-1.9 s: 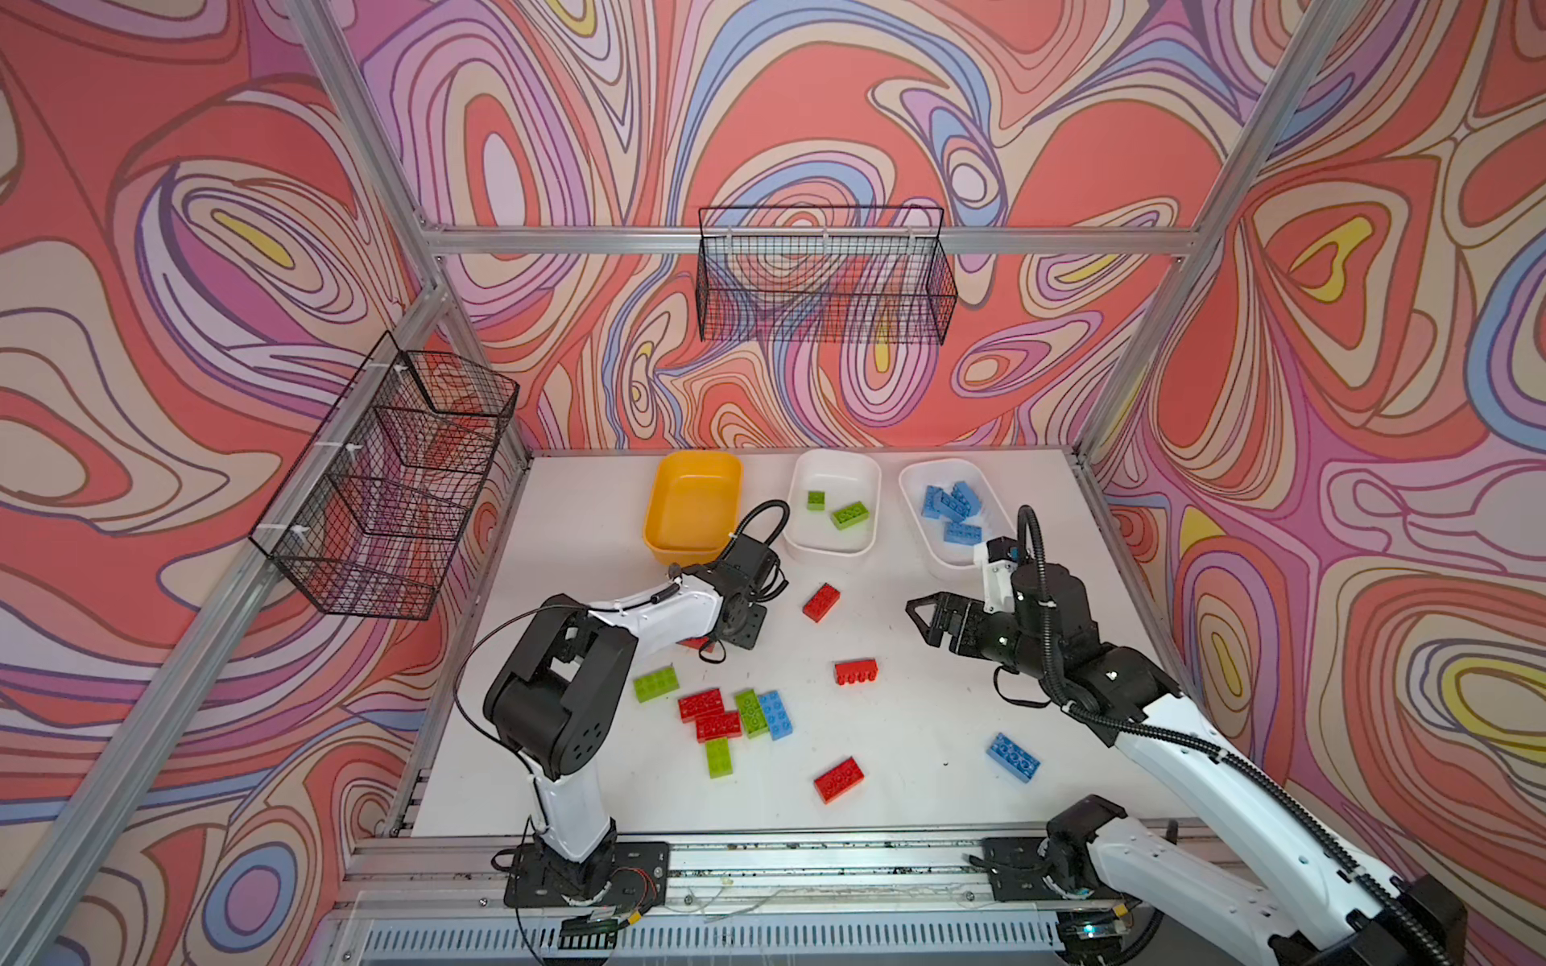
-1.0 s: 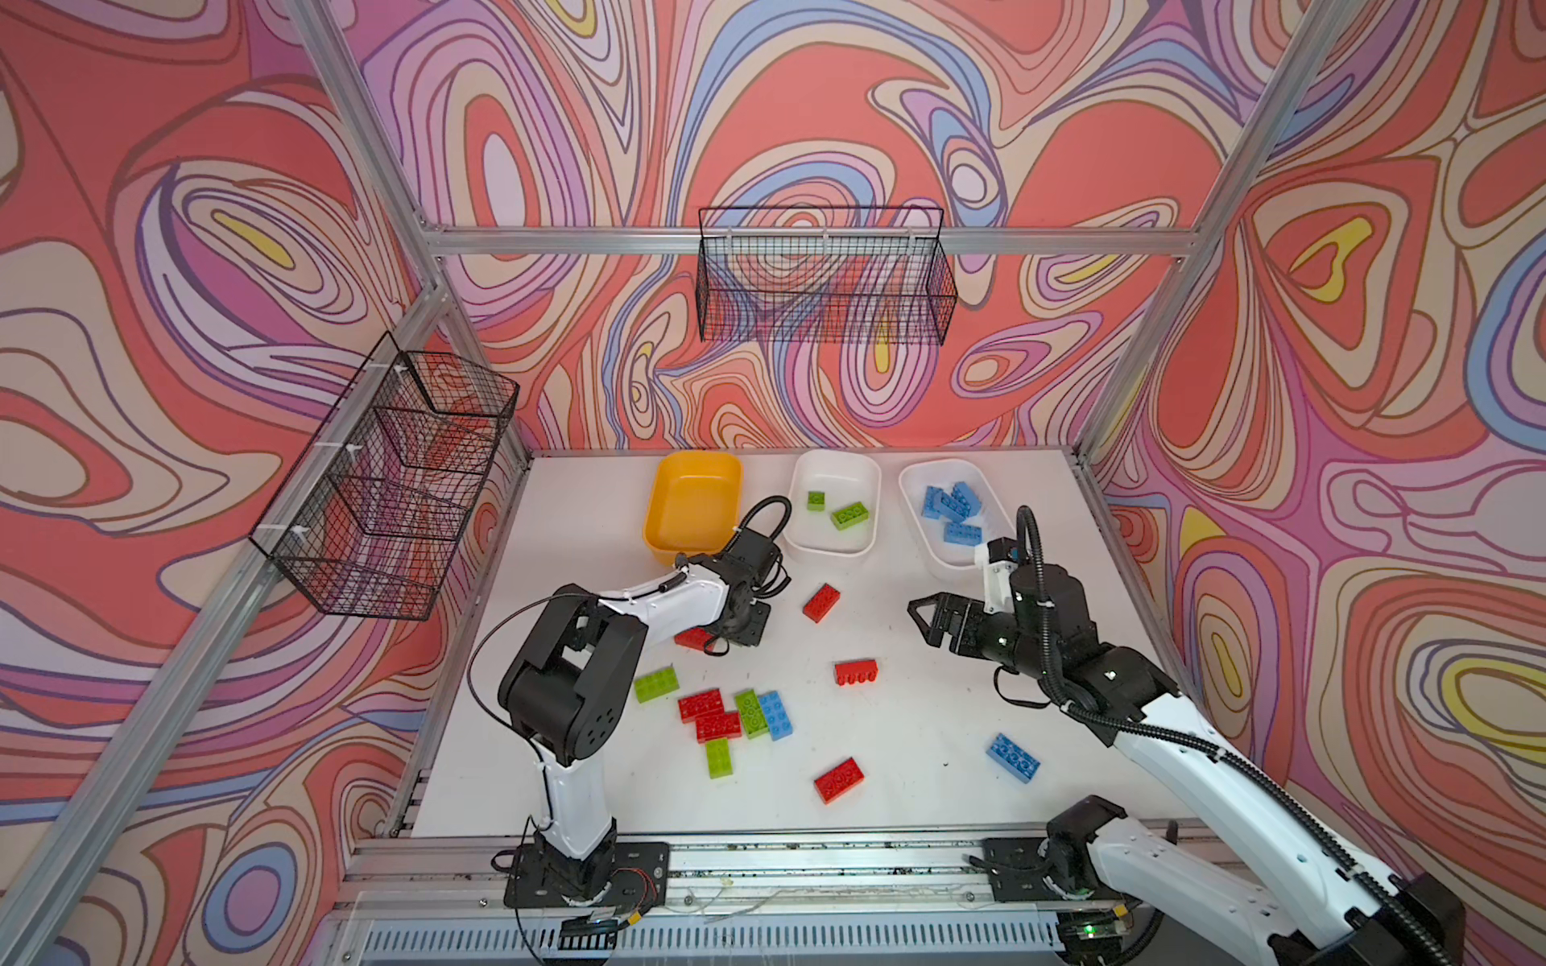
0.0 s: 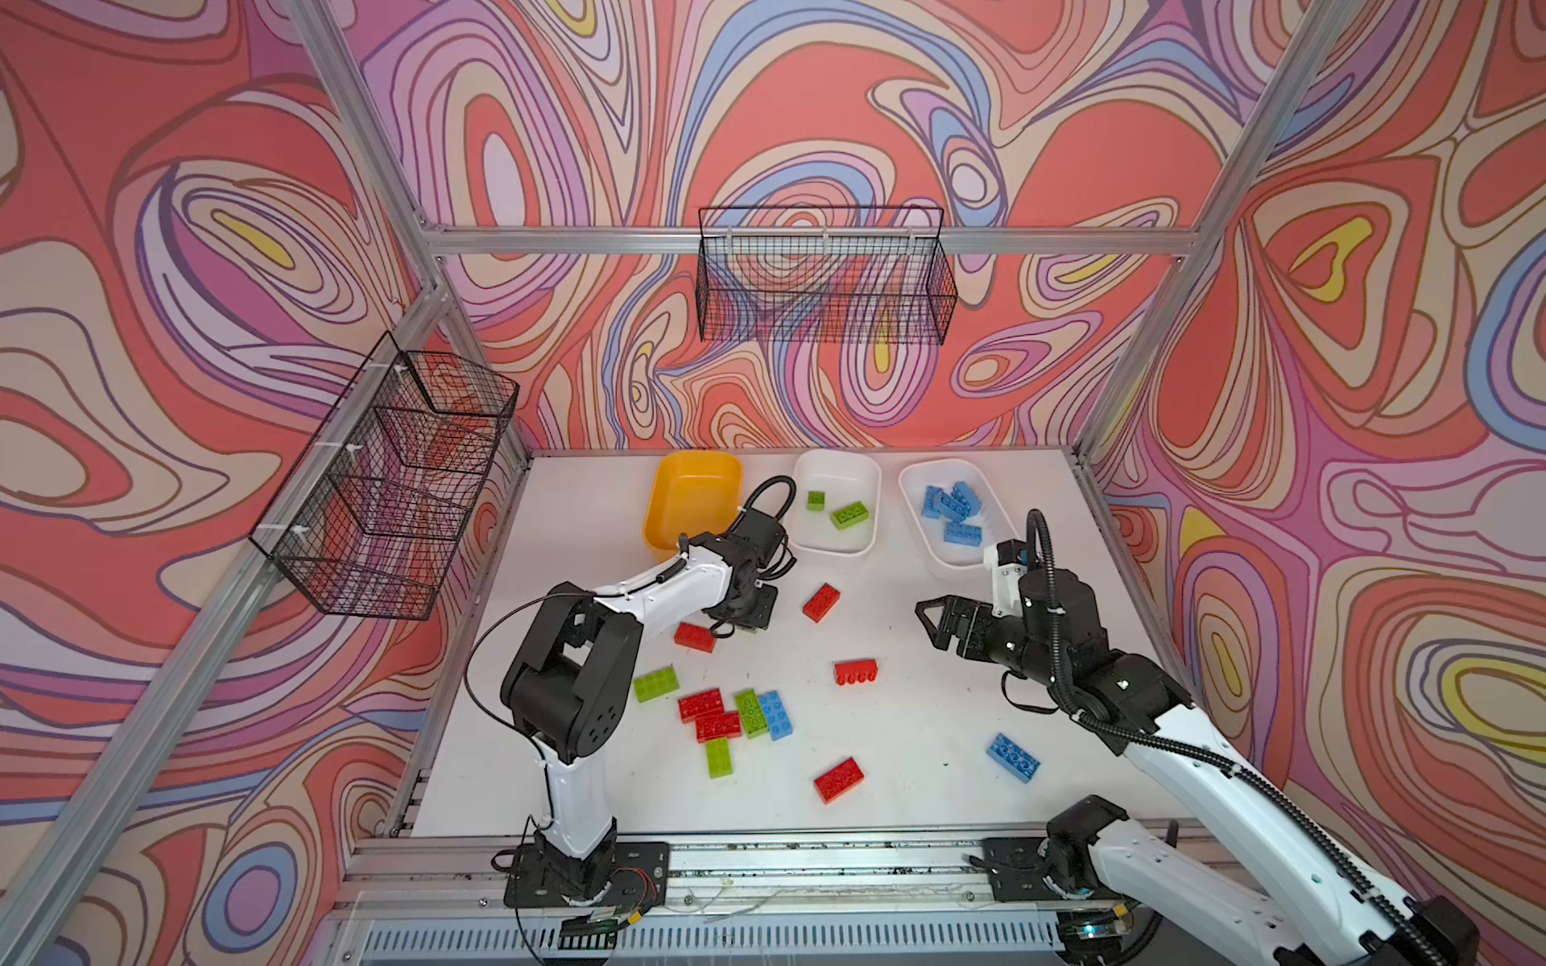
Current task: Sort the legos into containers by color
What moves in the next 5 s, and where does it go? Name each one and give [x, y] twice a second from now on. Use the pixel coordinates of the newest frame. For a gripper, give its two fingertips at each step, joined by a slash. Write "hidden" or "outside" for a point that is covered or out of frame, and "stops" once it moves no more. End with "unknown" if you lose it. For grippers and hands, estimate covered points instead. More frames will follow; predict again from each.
robot's left gripper: [743, 614]/[752, 617] [795, 529]/[804, 530] [833, 497]/[847, 497] [810, 507]/[839, 504] [678, 615]/[721, 607] [631, 678]/[682, 661] [624, 692]/[668, 674] [631, 693]/[669, 676] [643, 686]/[672, 673] [644, 684]/[670, 674] [655, 653]/[681, 643]

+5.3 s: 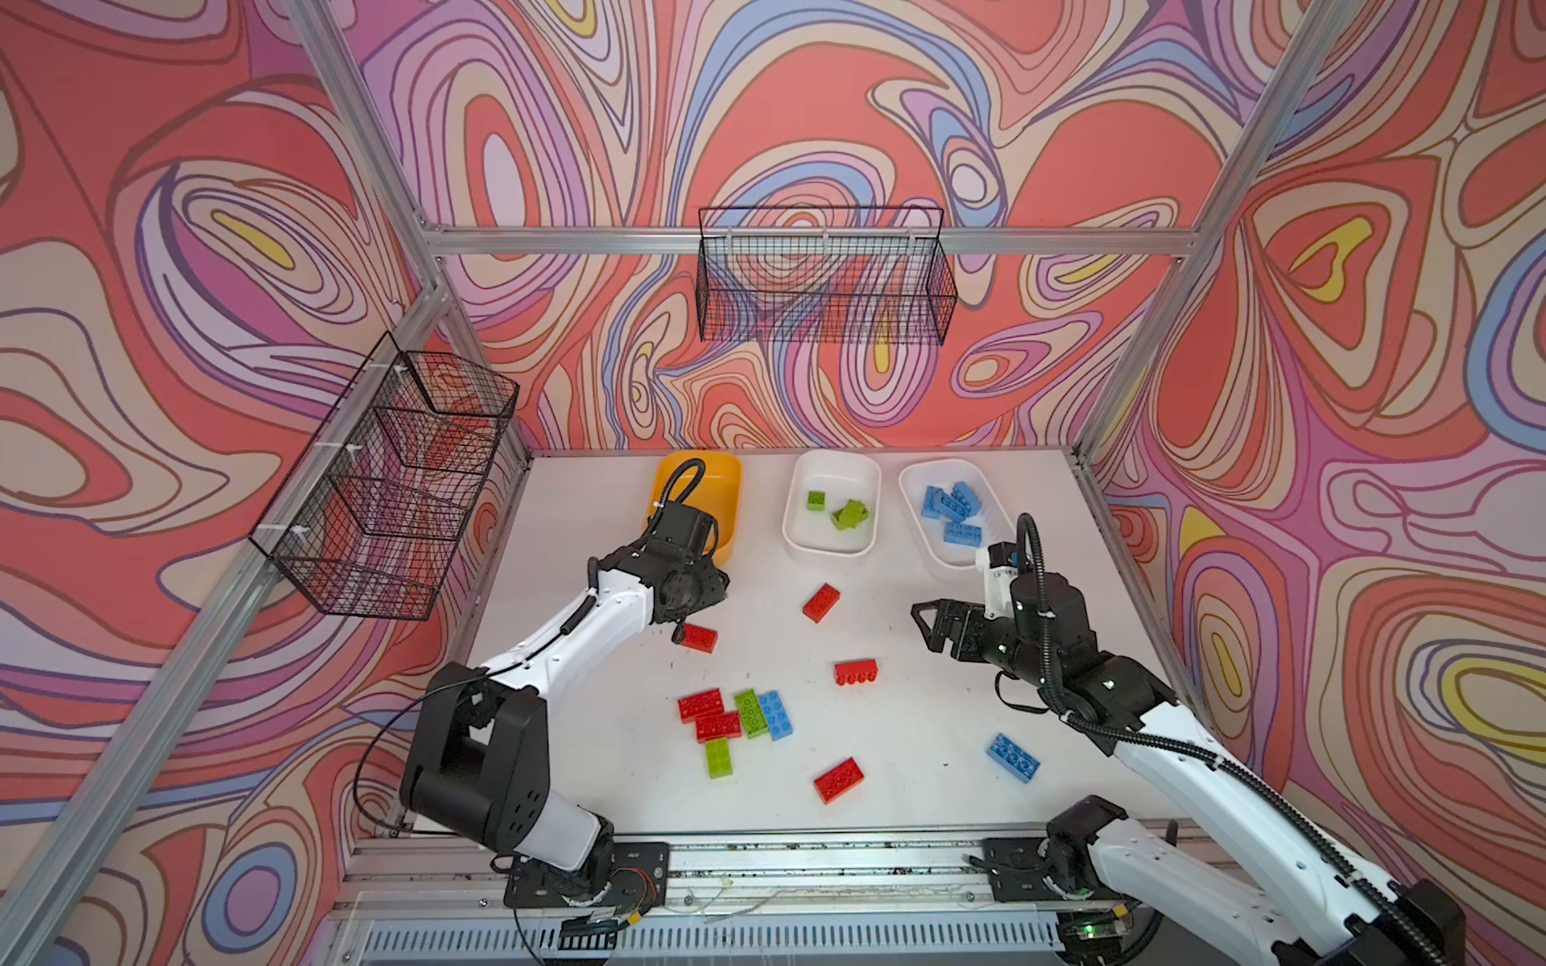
red lego brick: [700, 703] [700, 703] [700, 703] [700, 703] [700, 703] hidden hidden hidden hidden hidden [674, 674]
red lego brick: [717, 724] [717, 724] [717, 724] [717, 724] [717, 724] hidden hidden hidden [689, 708] hidden hidden
robot's left gripper: [688, 598]/[713, 588] [788, 509]/[811, 502] [805, 493]/[846, 478] [763, 546]/[810, 534] [717, 690]/[761, 688] [700, 739]/[736, 735] [687, 742]/[719, 737] [686, 714]/[715, 705] [660, 709]/[689, 697] [666, 742]/[699, 731] [686, 765]/[720, 758]

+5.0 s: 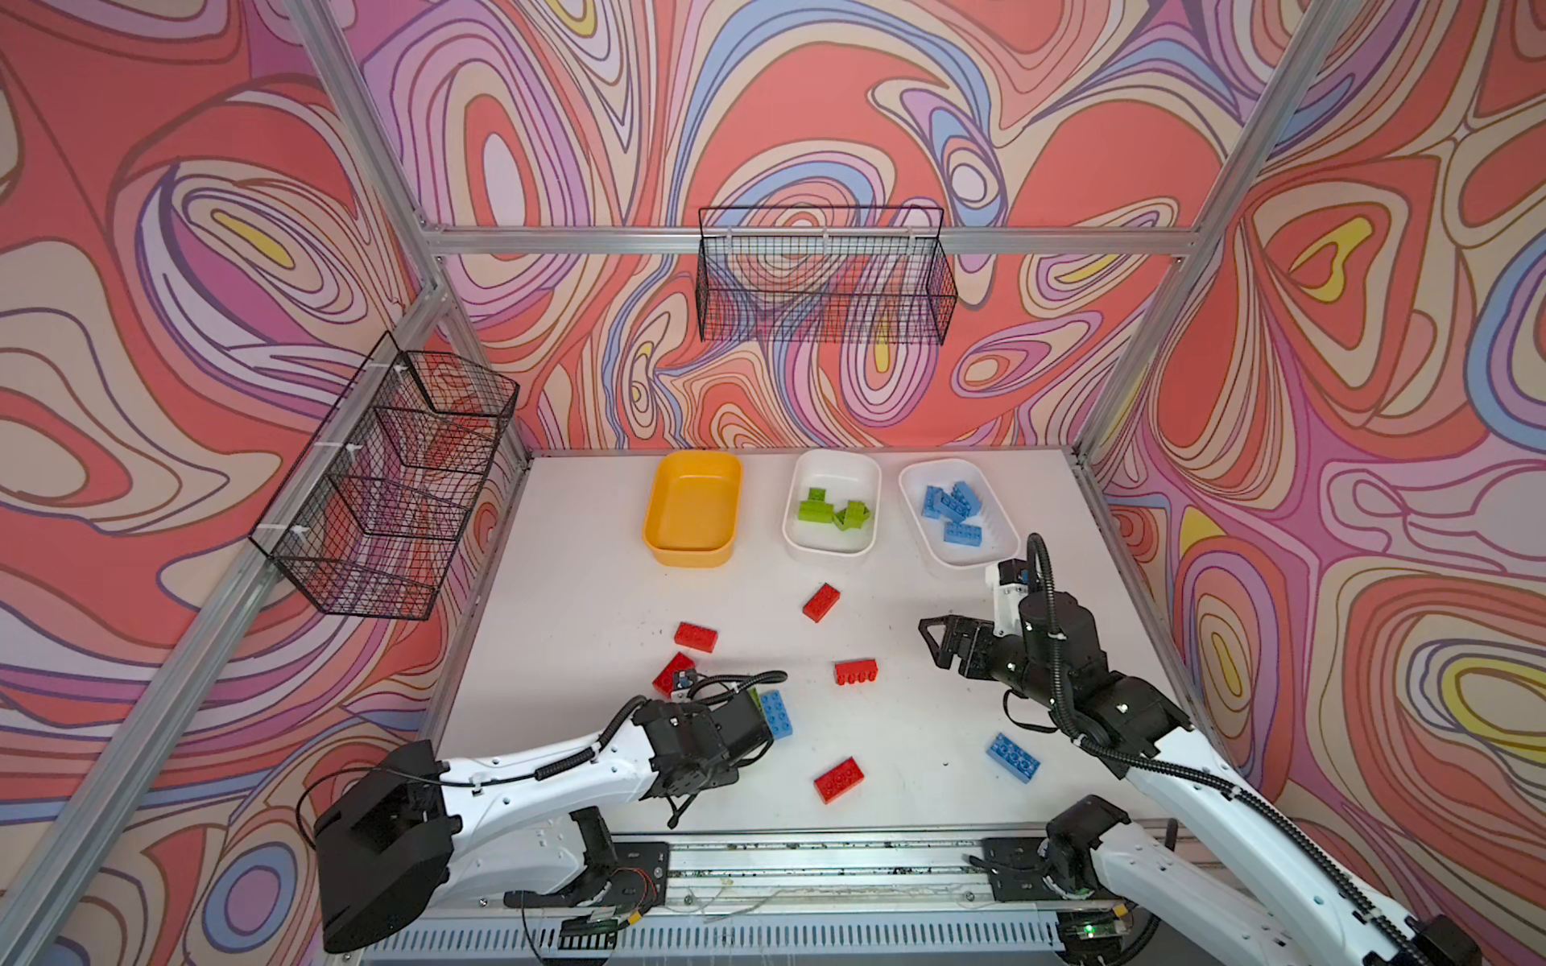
robot's left gripper: [686, 765]/[720, 758] [690, 765]/[721, 759] [706, 757]/[720, 756] [708, 730]/[722, 728] [758, 602]/[771, 601] [819, 511]/[830, 510] [813, 503]/[844, 502] [797, 509]/[834, 505] [727, 675]/[767, 673] [708, 728]/[747, 725] [710, 742]/[748, 739]

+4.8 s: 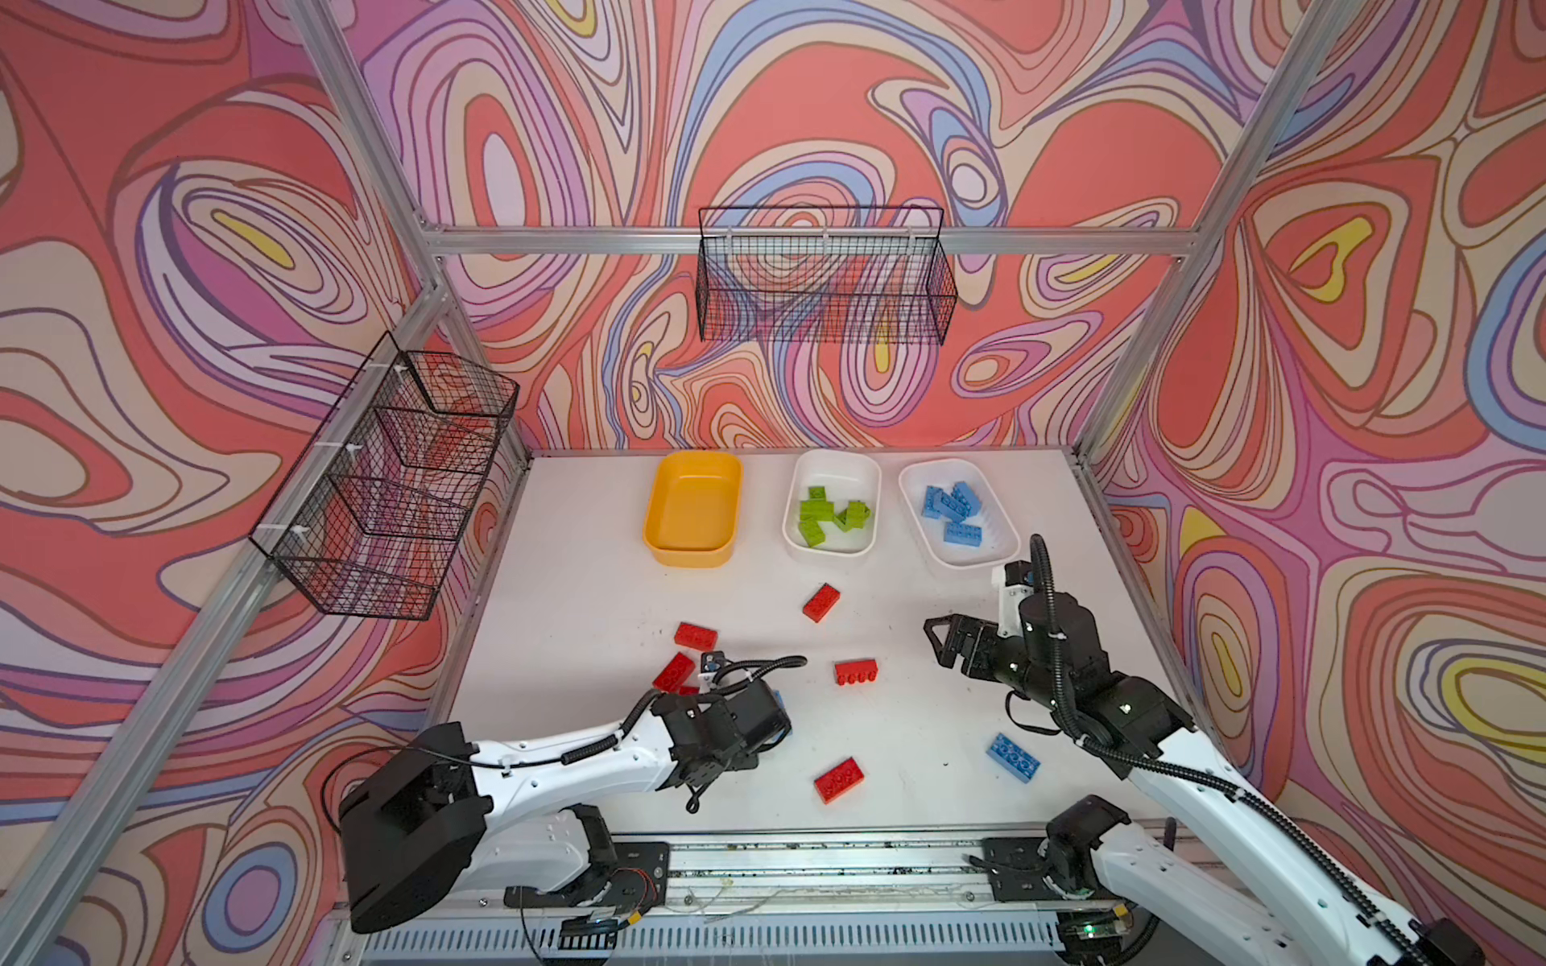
robot's left gripper: [707, 740]/[745, 737] [715, 740]/[753, 738] [719, 723]/[757, 718] [708, 713]/[742, 708] [726, 704]/[741, 703] [731, 688]/[743, 688] [788, 557]/[799, 556] [815, 510]/[827, 509] [811, 518]/[844, 512] [767, 592]/[810, 587] [738, 658]/[787, 655]
robot's right gripper: [926, 625]/[976, 635] [927, 626]/[976, 637] [929, 625]/[979, 635] [930, 626]/[980, 637] [928, 632]/[979, 642] [928, 630]/[979, 640] [924, 626]/[974, 635] [910, 619]/[960, 628] [902, 599]/[953, 607] [945, 630]/[1000, 649] [982, 691]/[1036, 731]

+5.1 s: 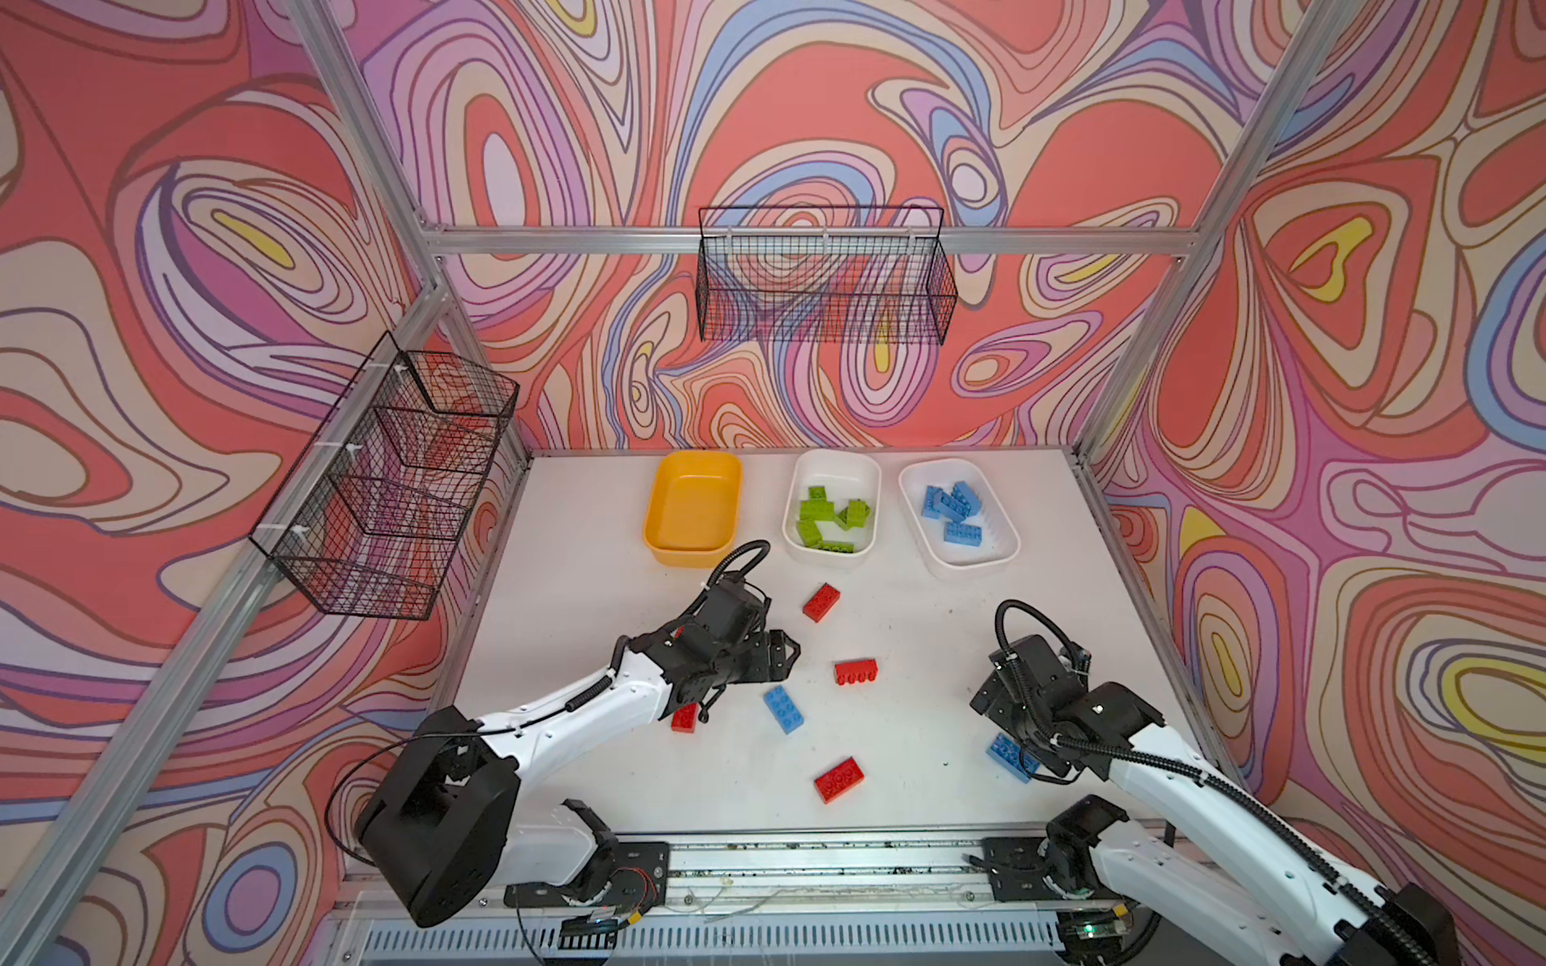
blue lego brick: [1012, 756] [1012, 756] [1010, 755] [1001, 749] [982, 737] [957, 720] hidden [942, 514] stops
robot's left gripper: [736, 655]/[787, 653] [727, 658]/[784, 657] [728, 661]/[785, 661] [727, 658]/[784, 658] [713, 670]/[772, 669] [702, 672]/[762, 670] [701, 673]/[762, 669] [732, 685]/[793, 681] [745, 714]/[802, 709] [763, 701]/[807, 698] [787, 706]/[814, 706]
robot's right gripper: [985, 696]/[1038, 739] [992, 716]/[1046, 760] [986, 720]/[1041, 765] [974, 723]/[1020, 759] [960, 721]/[1001, 746] [932, 685]/[968, 702] [908, 522]/[941, 534] [934, 505]/[973, 521] [941, 495]/[990, 514] [938, 557]/[985, 575] [937, 561]/[983, 578]

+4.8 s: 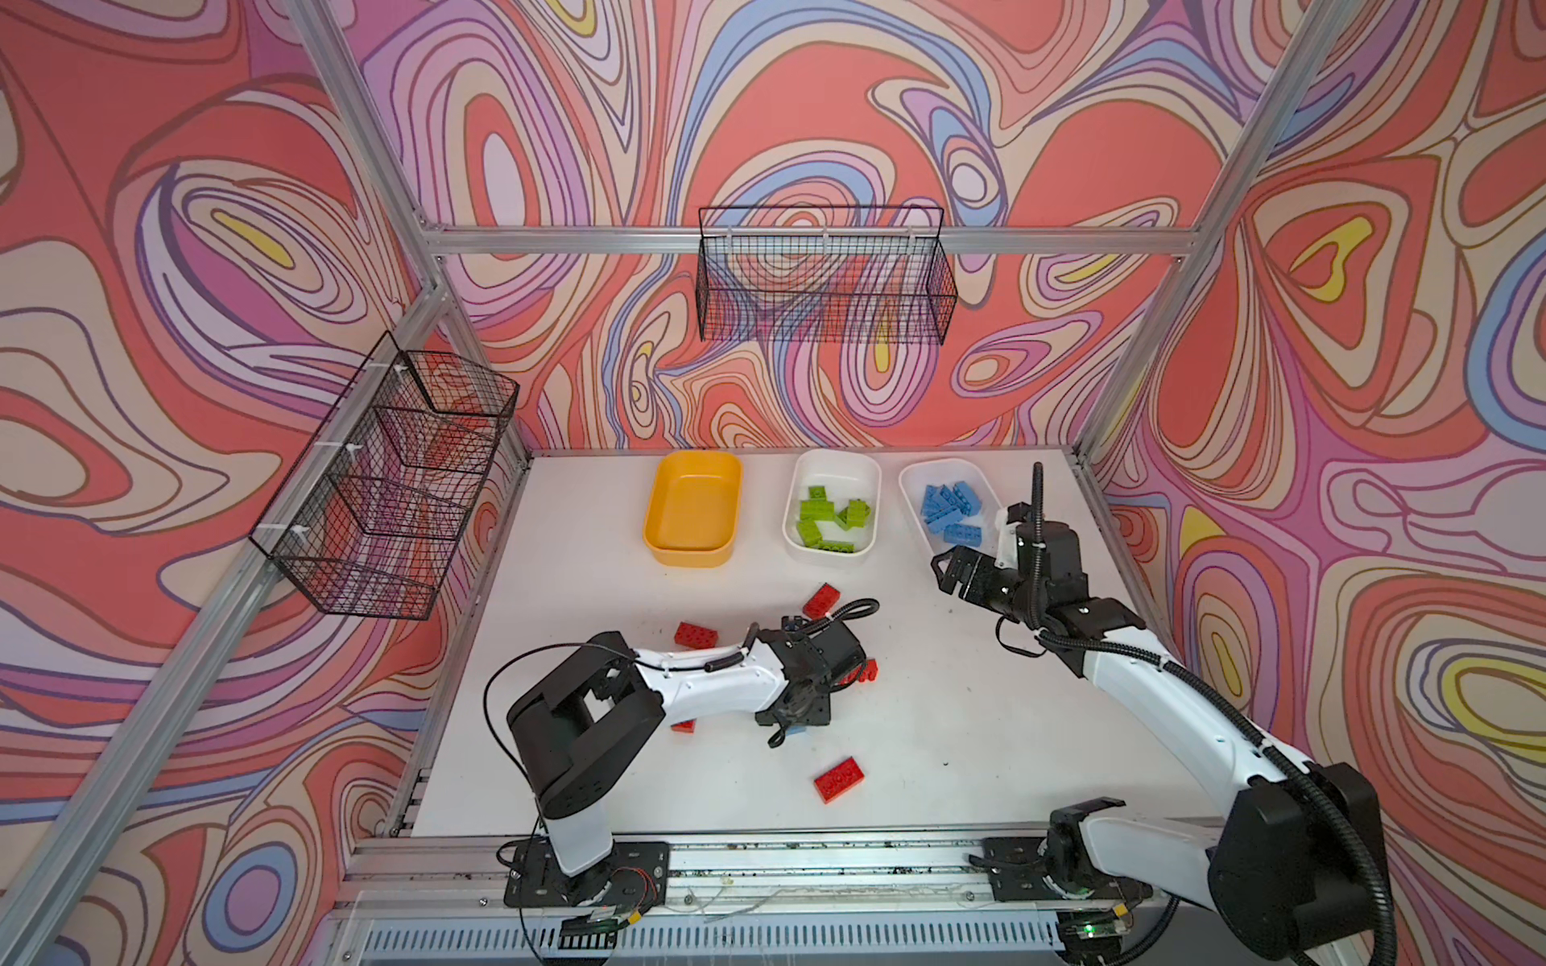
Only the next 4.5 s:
blue lego brick: [790, 712] [795, 715] [790, 711] [811, 659] [877, 576] hidden [990, 551] stops
robot's left gripper: [777, 708]/[813, 708] [787, 708]/[806, 709] [783, 707]/[793, 708] [790, 664]/[801, 666] [882, 543]/[892, 545] [933, 526]/[942, 526] [935, 503]/[968, 497] [867, 559]/[900, 556] [711, 619]/[751, 612] [672, 633]/[714, 627]
robot's right gripper: [933, 561]/[979, 579] [942, 564]/[989, 581] [946, 571]/[993, 588] [953, 574]/[1001, 592] [967, 597]/[1014, 618] [983, 601]/[1031, 625] [988, 604]/[1037, 630] [983, 606]/[1032, 631] [966, 597]/[1013, 621] [962, 592]/[1009, 616]

